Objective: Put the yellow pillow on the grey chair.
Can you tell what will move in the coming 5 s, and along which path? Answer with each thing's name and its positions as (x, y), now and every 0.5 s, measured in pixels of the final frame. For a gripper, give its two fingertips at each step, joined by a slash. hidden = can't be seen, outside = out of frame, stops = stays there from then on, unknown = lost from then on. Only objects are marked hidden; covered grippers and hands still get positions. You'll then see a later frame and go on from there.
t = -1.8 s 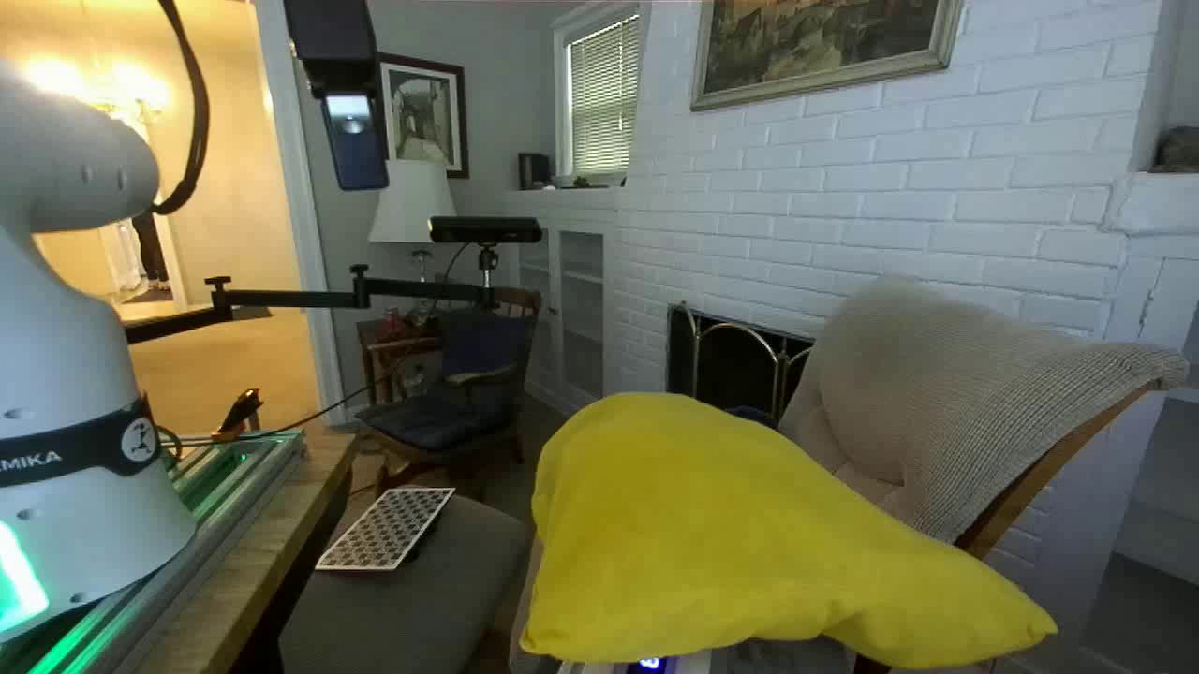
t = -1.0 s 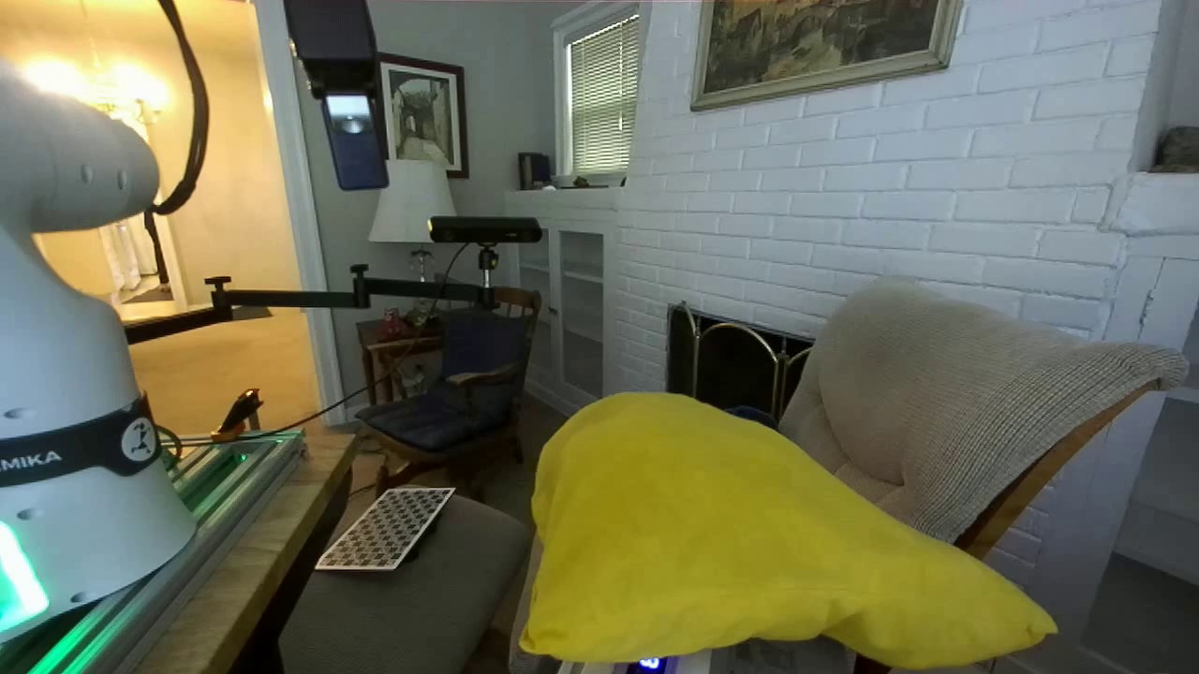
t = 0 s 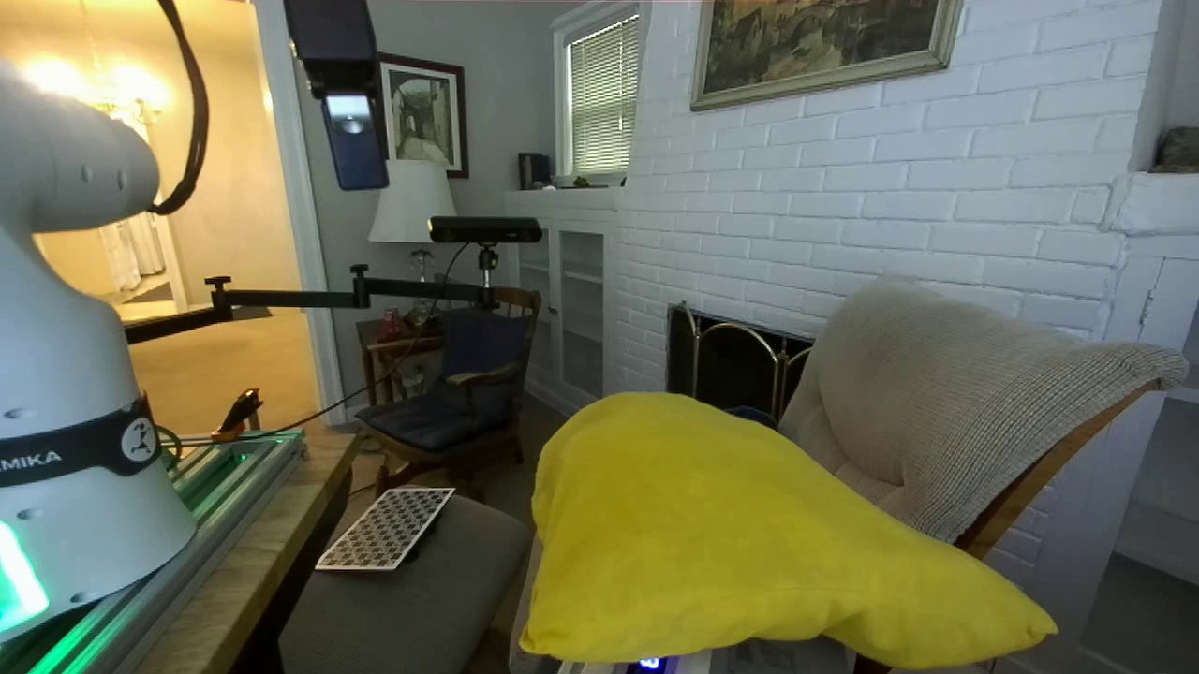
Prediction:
gripper: (362, 187)/(365, 189) (362, 187)/(365, 189) (352, 197)/(363, 197) (288, 463)/(355, 363) (407, 538)/(432, 415) (430, 580)/(448, 445) (628, 593)/(575, 471) (681, 525)/(607, 431) (669, 611)/(604, 507) (674, 619)/(609, 513) (688, 601)/(622, 505)

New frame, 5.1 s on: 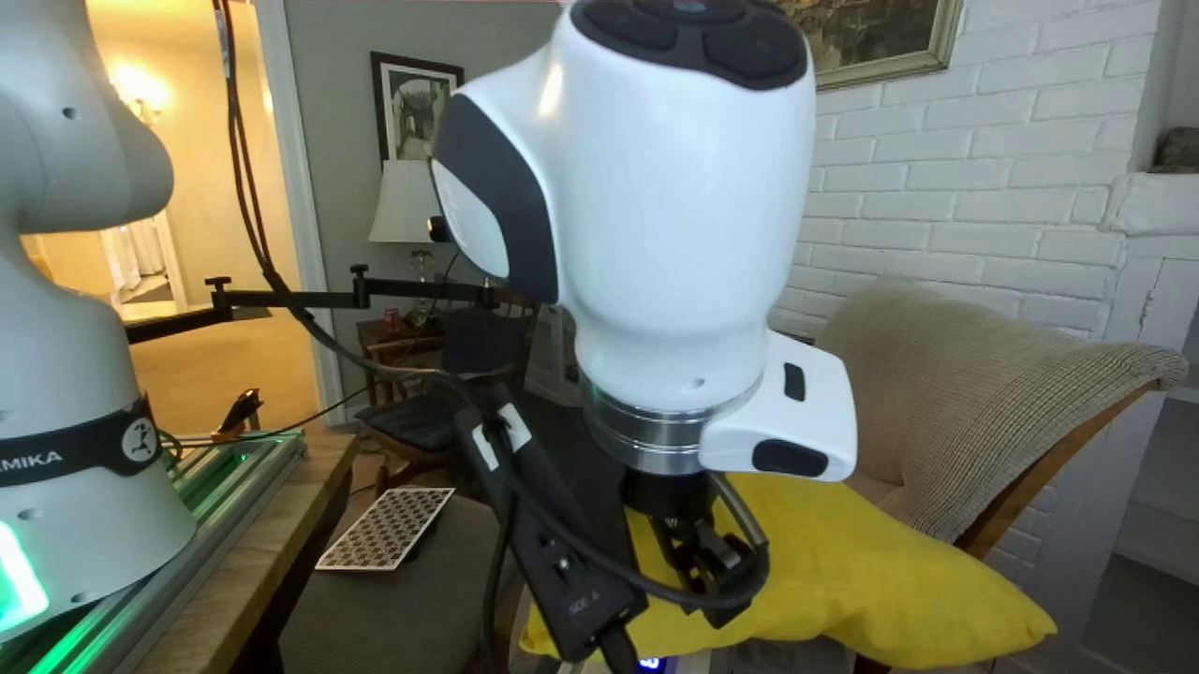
yellow pillow: (740, 549) (746, 553) (748, 542) (756, 488) (789, 415) (819, 386) (777, 359) (748, 343) (753, 350) (778, 476) (779, 487)
gripper: (688, 603)/(623, 509) (674, 616)/(627, 545) (675, 581)/(659, 559) (732, 444)/(726, 441) (808, 287)/(800, 287) (830, 229)/(823, 229) (800, 206)/(795, 206) (784, 204)/(779, 205) (789, 214)/(781, 216) (824, 195)/(783, 205) (865, 175)/(791, 192)

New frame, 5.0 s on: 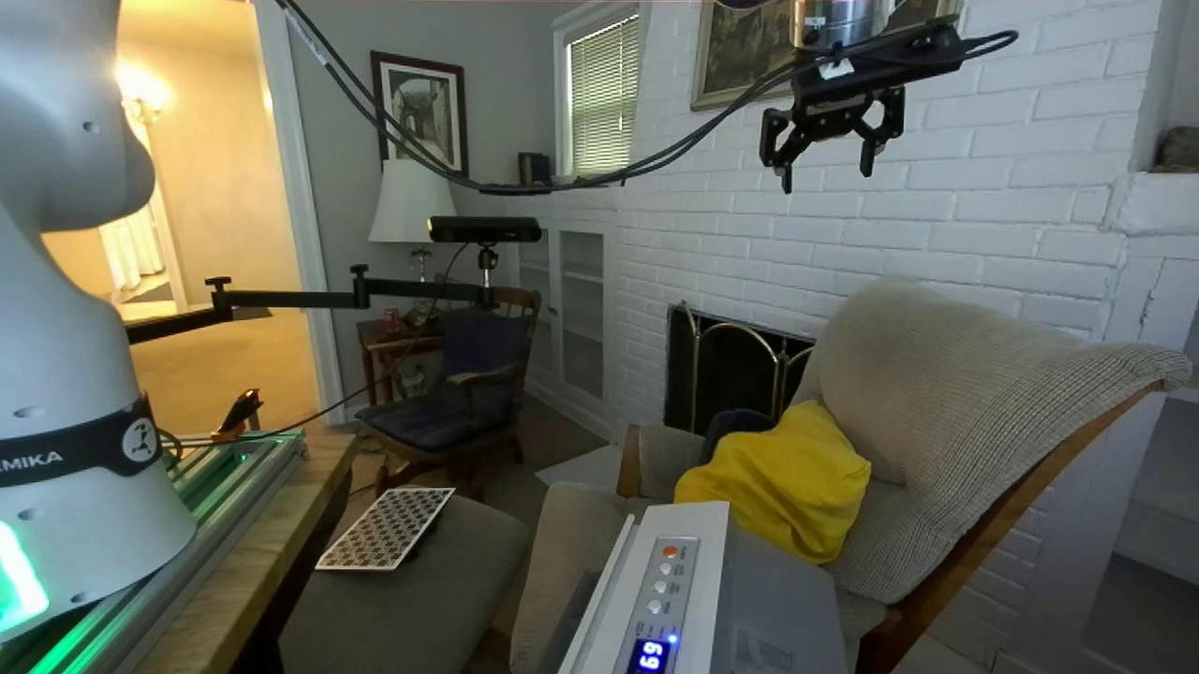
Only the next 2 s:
gripper: (865, 175)/(791, 192) (881, 238)/(786, 246) (887, 239)/(789, 247) (917, 260)/(823, 258) (865, 306)/(804, 280)

